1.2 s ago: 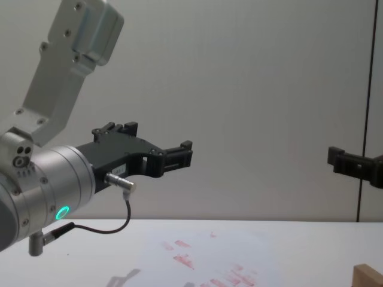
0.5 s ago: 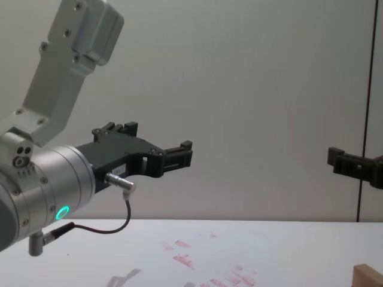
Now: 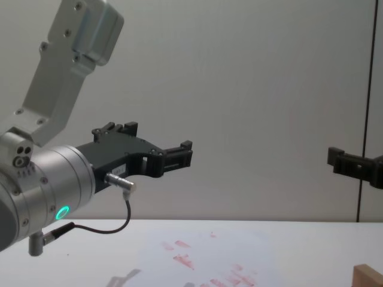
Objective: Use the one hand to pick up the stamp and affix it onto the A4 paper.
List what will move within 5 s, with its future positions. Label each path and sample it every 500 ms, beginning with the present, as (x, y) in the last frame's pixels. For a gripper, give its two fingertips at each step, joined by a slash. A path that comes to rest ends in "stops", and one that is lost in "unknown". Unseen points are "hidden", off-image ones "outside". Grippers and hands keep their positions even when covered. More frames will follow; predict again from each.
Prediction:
wooden block stamp: (369, 284) (369, 284) (369, 284) (369, 284) (369, 284) (369, 284) (369, 284) (370, 283) (366, 264) (329, 228) (280, 220)
right gripper: (333, 156)/(382, 144) (354, 163)/(382, 151) (372, 207)/(382, 190) (364, 243)/(382, 223) (350, 269)/(382, 249) (348, 284)/(382, 267) (353, 286)/(382, 275) (362, 286)/(382, 280) (358, 269)/(376, 262) (321, 233)/(339, 226) (272, 225)/(290, 218)

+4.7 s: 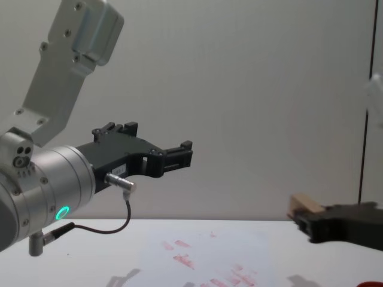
wooden block stamp: (306, 212) (263, 225) (245, 258) (243, 268) (243, 238) (251, 207) (294, 186) (338, 214) (382, 242) (382, 259) (381, 273)
white A4 paper with red marks: (208, 264) (208, 264) (208, 264) (210, 264) (214, 262) stops
right gripper: (298, 217)/(317, 210) (255, 231)/(272, 223) (238, 265)/(254, 257) (235, 276)/(251, 268) (235, 244)/(251, 238) (244, 210)/(259, 206) (287, 185)/(302, 181) (331, 215)/(342, 210) (376, 246)/(382, 239) (374, 263)/(382, 255) (370, 276)/(382, 266)

